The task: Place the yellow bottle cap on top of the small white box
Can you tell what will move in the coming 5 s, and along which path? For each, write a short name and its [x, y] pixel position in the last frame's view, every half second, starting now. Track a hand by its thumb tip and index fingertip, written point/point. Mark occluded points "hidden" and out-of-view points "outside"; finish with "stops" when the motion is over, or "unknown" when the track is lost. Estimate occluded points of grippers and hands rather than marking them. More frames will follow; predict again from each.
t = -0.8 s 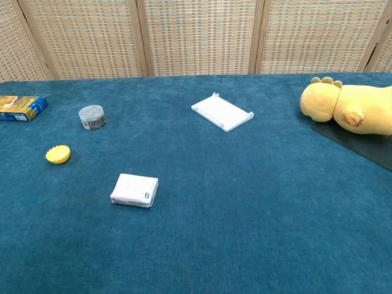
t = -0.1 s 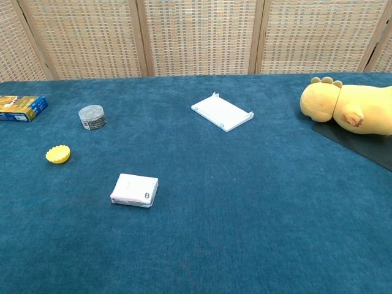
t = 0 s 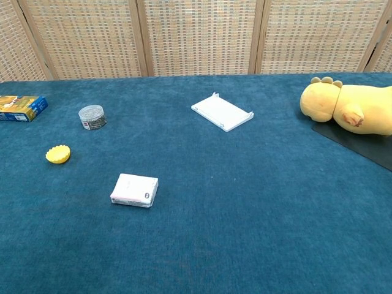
yellow bottle cap: [58, 154] [58, 154] [58, 154] [58, 154] [58, 154] [58, 154] [58, 154] [52, 158] [57, 142] [102, 151] [124, 169]
left robot hand: outside outside outside [22, 146]/[44, 107] [43, 156]/[61, 128] [48, 163]/[64, 140] [55, 165]/[69, 147] [54, 166]/[66, 152] [59, 150]/[71, 136] [101, 161]/[117, 147] [122, 182]/[140, 166]

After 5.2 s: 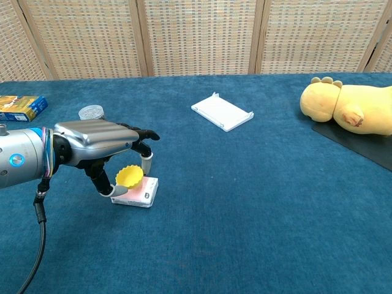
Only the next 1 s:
left robot hand: [127, 190]/[146, 173] [125, 189]/[146, 170] [126, 179]/[160, 135]

